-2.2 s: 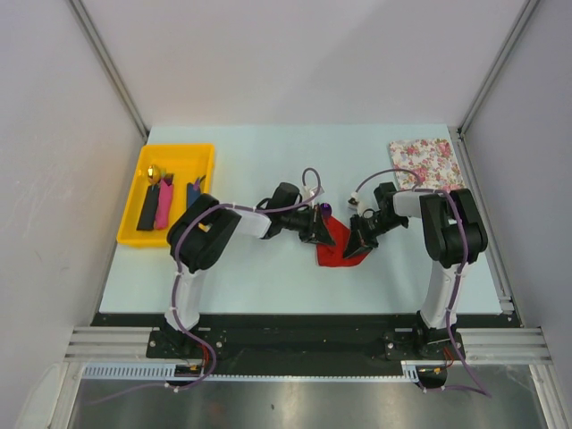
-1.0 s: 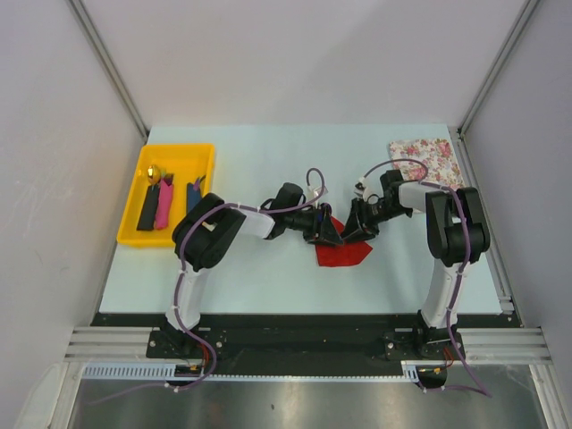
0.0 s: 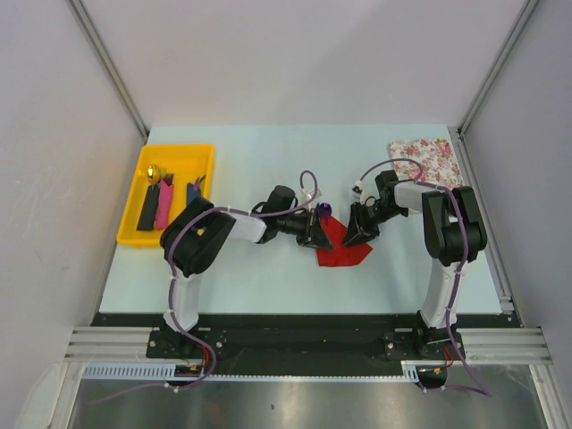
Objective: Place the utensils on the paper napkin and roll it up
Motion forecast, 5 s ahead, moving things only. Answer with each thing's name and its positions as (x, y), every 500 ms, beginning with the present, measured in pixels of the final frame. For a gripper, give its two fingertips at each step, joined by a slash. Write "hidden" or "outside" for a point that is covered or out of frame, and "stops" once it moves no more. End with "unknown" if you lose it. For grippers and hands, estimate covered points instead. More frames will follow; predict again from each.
robot's left gripper: (333, 248)/(334, 248) (329, 257)/(329, 257) (329, 257)/(329, 257) (321, 242)/(325, 241) (319, 222)/(321, 221) (323, 233)/(323, 233) (327, 236)/(328, 236) (327, 236)/(328, 236) (327, 243)/(329, 243) (332, 262)/(333, 262) (331, 256)/(334, 255)
robot's right gripper: (343, 244)/(346, 245) (342, 233)/(345, 235) (327, 228)/(330, 229) (333, 241)/(336, 242) (334, 242)/(337, 243) (335, 243)/(338, 244) (336, 241)/(340, 242) (331, 239)/(334, 241) (336, 245)/(338, 246) stops

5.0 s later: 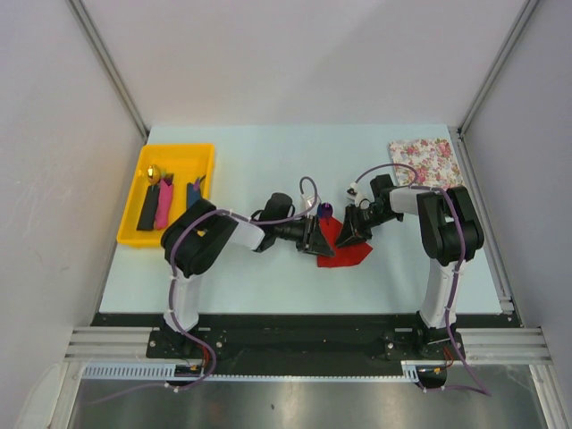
robot's left gripper: (331, 254)/(334, 253) (335, 232)/(336, 231) (332, 232)/(335, 232) (332, 241)/(333, 241) (330, 241)/(330, 241) (331, 241)/(331, 241) (331, 241)/(331, 241) (331, 241)/(331, 241) (333, 241)/(333, 241) (333, 241)/(333, 241) (328, 237)/(328, 237)
robot's right gripper: (336, 245)/(338, 247) (336, 245)/(338, 247) (336, 245)/(338, 247) (336, 245)/(338, 247) (337, 242)/(342, 244) (359, 238)/(374, 244) (346, 239)/(354, 250) (345, 244)/(349, 249) (344, 242)/(344, 242) (333, 243)/(333, 243) (334, 247)/(334, 247)

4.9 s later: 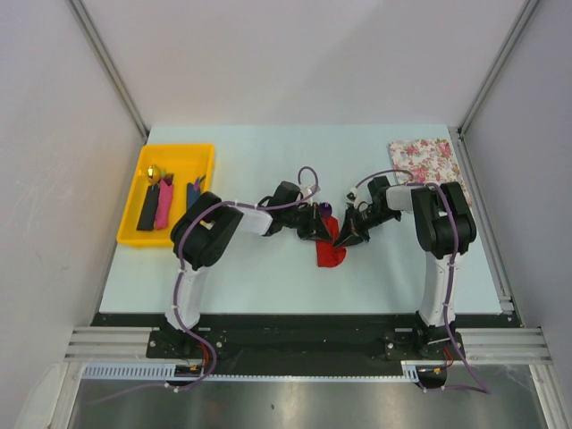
robot's right gripper: (334, 247)/(334, 247) (334, 247)/(334, 247) (334, 247)/(334, 247) (325, 238)/(327, 239) (336, 236)/(338, 239) (327, 234)/(327, 234) (319, 236)/(319, 236) (334, 228)/(347, 240) (342, 238)/(349, 244) (341, 239)/(341, 239) (329, 243)/(329, 243)

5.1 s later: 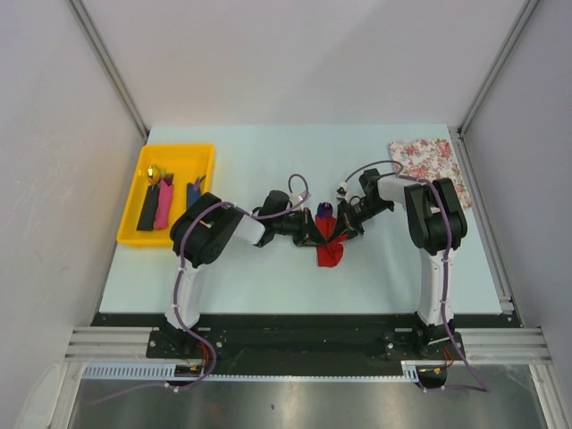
robot's left gripper: (329, 244)/(329, 244) (327, 235)/(327, 235) (325, 248)/(325, 248) (327, 252)/(327, 252) (326, 253)/(326, 253) (326, 253)/(326, 253) (327, 254)/(327, 254) (327, 254)/(327, 254) (315, 234)/(315, 234) (323, 219)/(323, 219) (325, 221)/(325, 221)

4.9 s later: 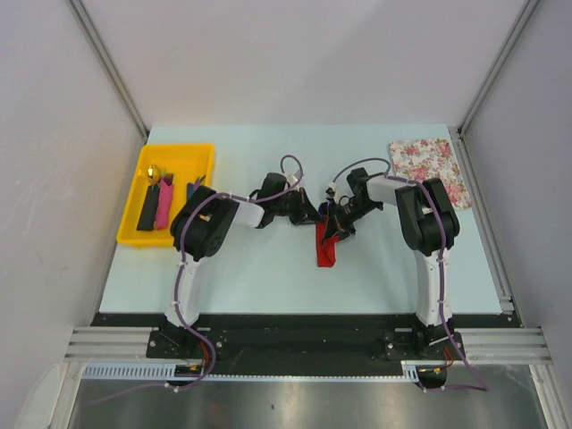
robot's left gripper: (324, 221)/(324, 221) (325, 221)/(325, 221) (314, 221)/(315, 221) (294, 235)/(302, 229) (302, 237)/(312, 237) (310, 236)/(321, 240) (311, 248)/(311, 248) (297, 241)/(302, 240) (293, 242)/(302, 238) (299, 237)/(302, 236) (312, 235)/(313, 235)
robot's right gripper: (322, 246)/(322, 246) (320, 246)/(320, 246) (312, 243)/(318, 247) (309, 239)/(318, 246) (309, 238)/(318, 246) stops

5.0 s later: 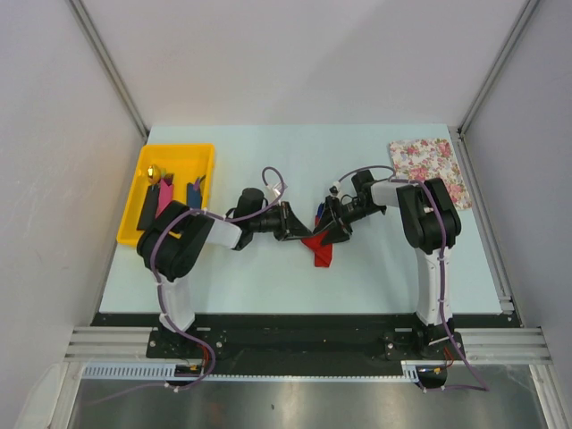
robot's left gripper: (312, 235)/(313, 235) (312, 237)/(312, 236) (304, 243)/(304, 243) (313, 239)/(314, 239) (316, 244)/(316, 244) (313, 245)/(313, 245) stops
robot's right gripper: (312, 235)/(320, 244) (313, 235)/(321, 244) (312, 235)/(320, 244) (311, 234)/(319, 244) (310, 234)/(319, 244) (313, 230)/(319, 236) (317, 226)/(319, 227) (315, 218)/(317, 219) (319, 222)/(320, 222) (321, 222)/(322, 222) (321, 209)/(323, 211)

